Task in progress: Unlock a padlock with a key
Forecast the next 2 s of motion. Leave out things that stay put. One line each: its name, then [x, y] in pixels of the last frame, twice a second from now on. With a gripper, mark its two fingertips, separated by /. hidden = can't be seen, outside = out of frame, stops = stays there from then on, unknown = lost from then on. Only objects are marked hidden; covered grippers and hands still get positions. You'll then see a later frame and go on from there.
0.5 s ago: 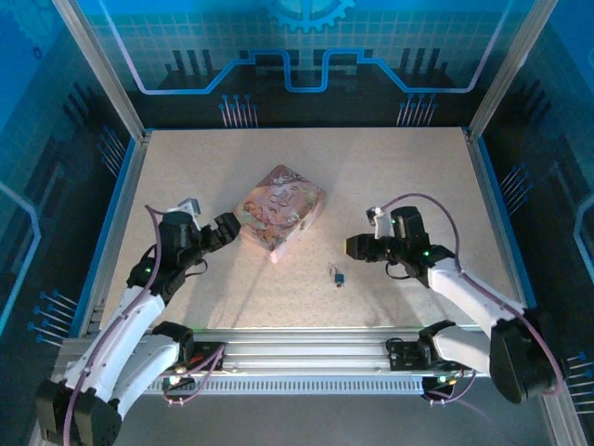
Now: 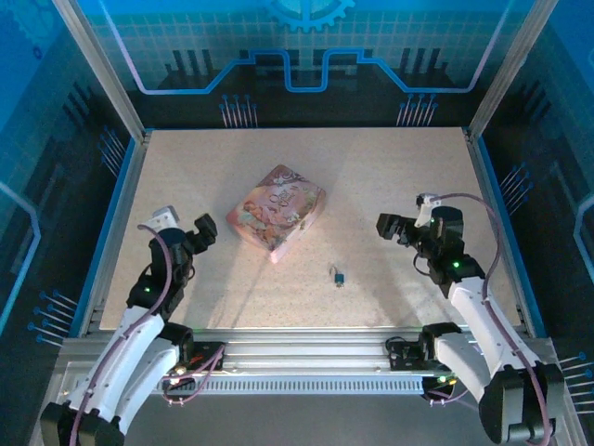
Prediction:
robot's left gripper: [167, 229]/[199, 215] [163, 233]/[197, 221] [169, 233]/[203, 224] [178, 230]/[211, 225] [189, 212]/[221, 210]
robot's right gripper: [387, 216]/[415, 223] [395, 217]/[427, 222] [389, 214]/[420, 213] [384, 212]/[415, 209] [384, 209]/[415, 206]

